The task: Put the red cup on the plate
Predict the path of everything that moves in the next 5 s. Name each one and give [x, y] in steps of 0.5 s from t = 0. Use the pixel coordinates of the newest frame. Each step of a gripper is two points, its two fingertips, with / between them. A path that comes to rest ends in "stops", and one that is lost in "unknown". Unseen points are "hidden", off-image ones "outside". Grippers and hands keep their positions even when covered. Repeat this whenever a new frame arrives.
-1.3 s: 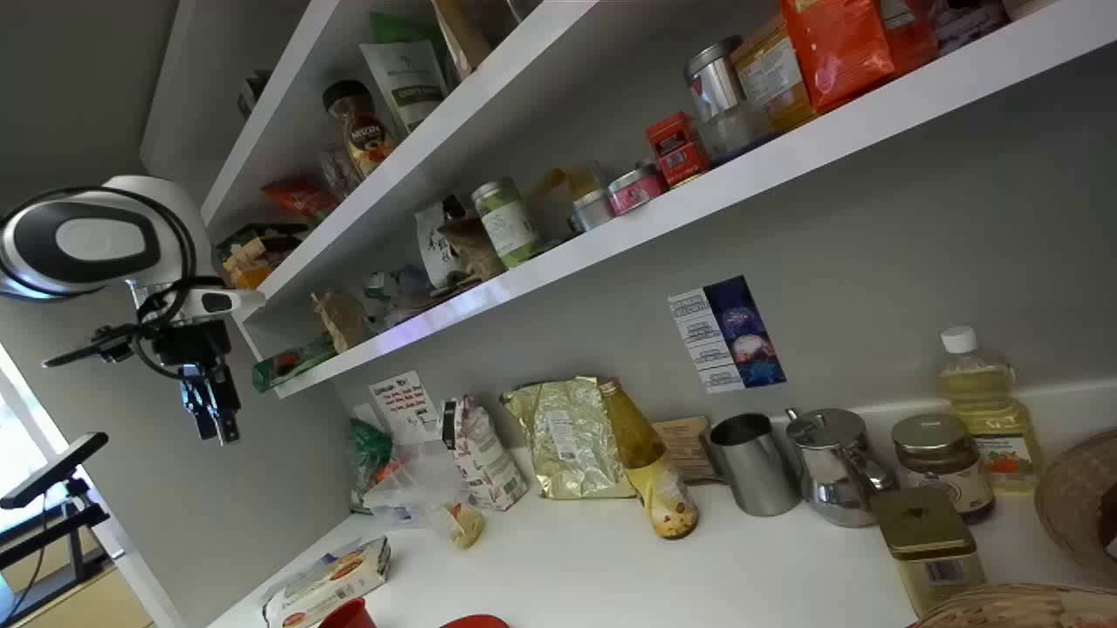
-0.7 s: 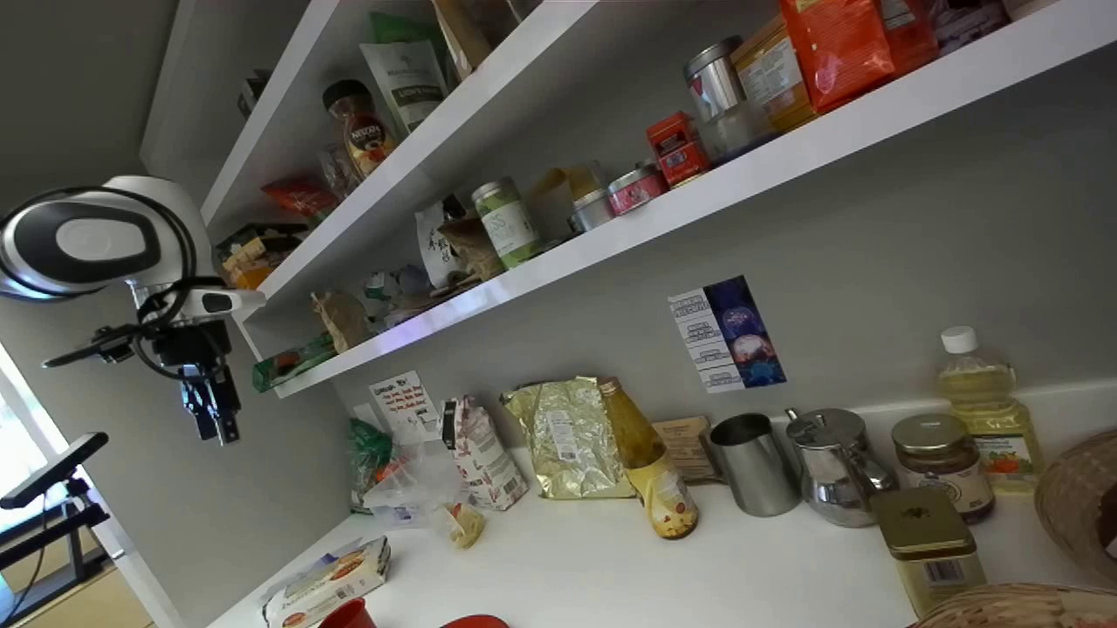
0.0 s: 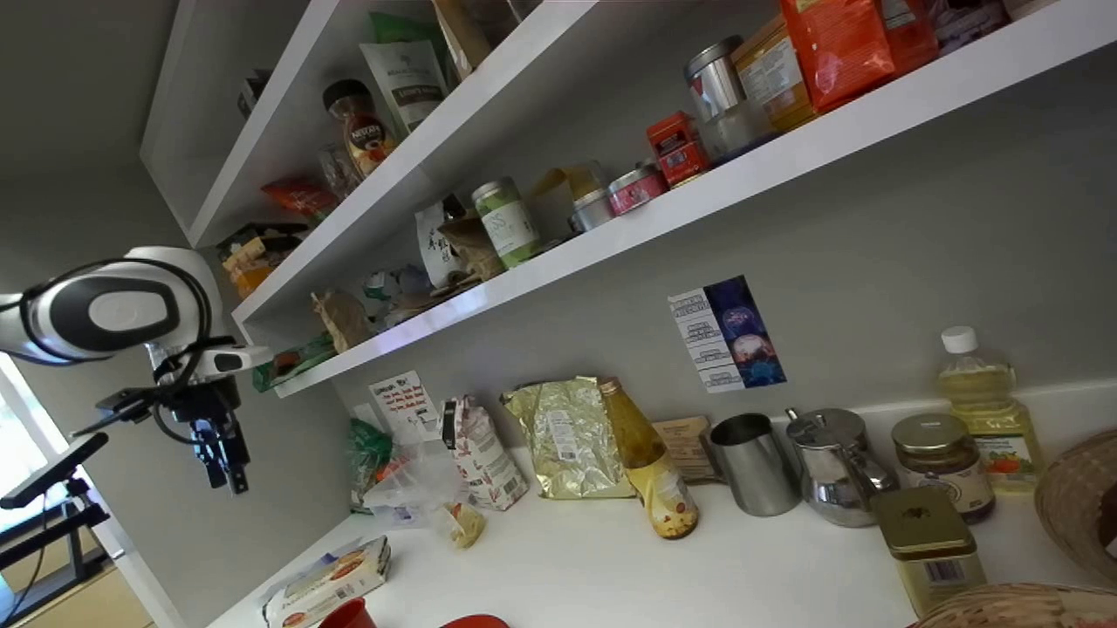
gripper: [243, 495]/[225, 487] [267, 534]/[257, 518] [296, 540]/[290, 525] [304, 561]/[296, 545] [306, 594]/[298, 577] outside/[293, 612] outside/[309, 618] outside/[324, 618] outside outside outside

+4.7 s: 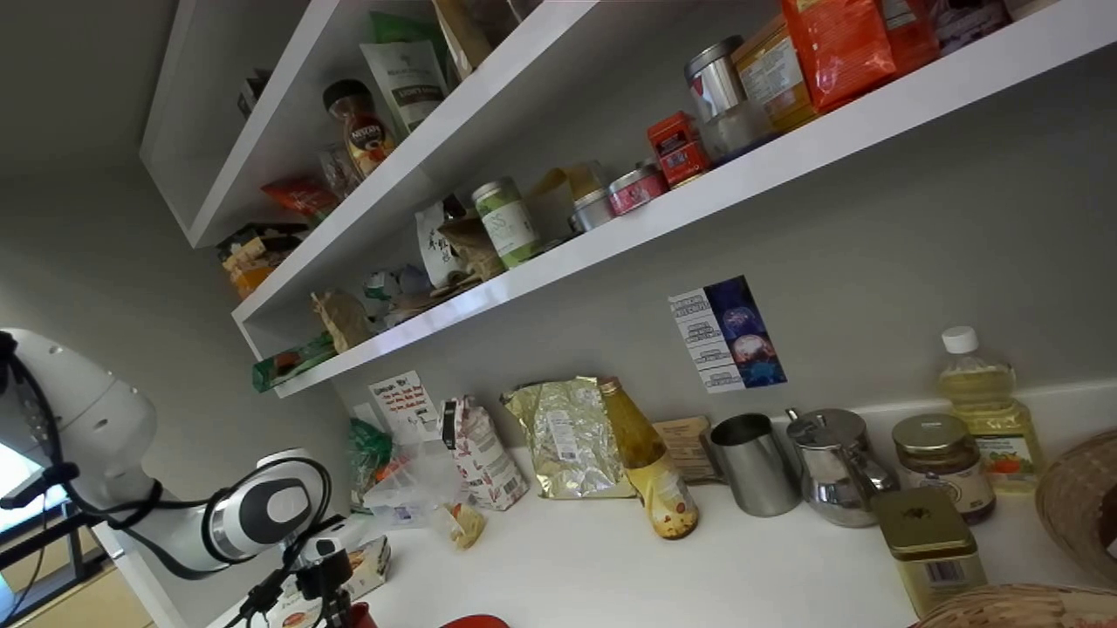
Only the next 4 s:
red cup: [354, 626] [358, 624] [358, 590] [357, 571] [371, 603] [377, 624] [377, 626] hidden hidden
gripper: outside outside [364, 607]/[364, 606] [362, 580]/[362, 579] outside/[378, 626] outside outside outside outside

